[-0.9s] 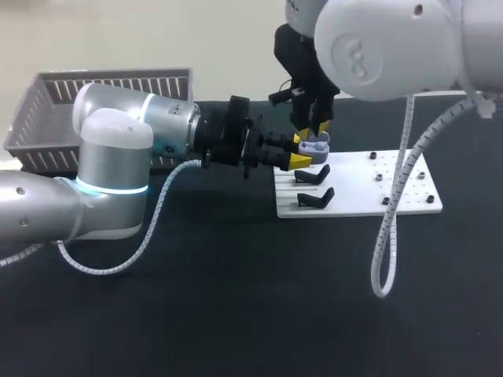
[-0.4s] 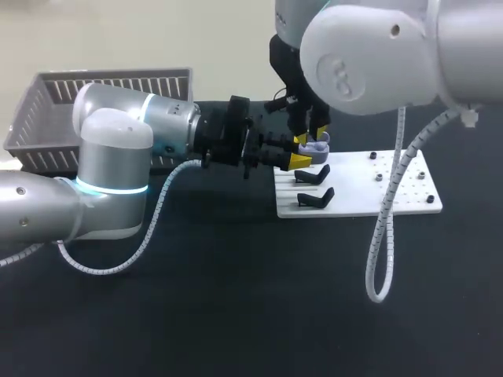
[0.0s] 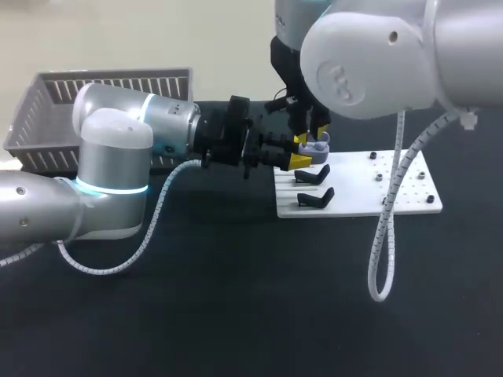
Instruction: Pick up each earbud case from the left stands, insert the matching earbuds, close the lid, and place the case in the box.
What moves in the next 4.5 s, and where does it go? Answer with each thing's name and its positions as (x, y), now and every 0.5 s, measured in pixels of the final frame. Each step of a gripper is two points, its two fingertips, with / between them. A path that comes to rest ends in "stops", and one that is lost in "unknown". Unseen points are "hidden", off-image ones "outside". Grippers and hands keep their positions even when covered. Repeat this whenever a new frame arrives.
robot's left gripper: (312, 150)/(311, 162) (312, 150)/(311, 162) (312, 150)/(311, 162) (312, 150)/(310, 162) (312, 150)/(310, 162) (312, 150)/(311, 162) (312, 150)/(311, 162) (312, 150)/(311, 162) (312, 150)/(311, 162) (287, 122)/(286, 135)
robot's right gripper: (306, 140)/(314, 137) (306, 140)/(315, 137) (306, 143)/(315, 140) (304, 145)/(313, 142) (297, 124)/(340, 115) (318, 107)/(370, 109) (318, 130)/(368, 133) (318, 125)/(369, 126) (317, 107)/(370, 98) (323, 109)/(375, 100)

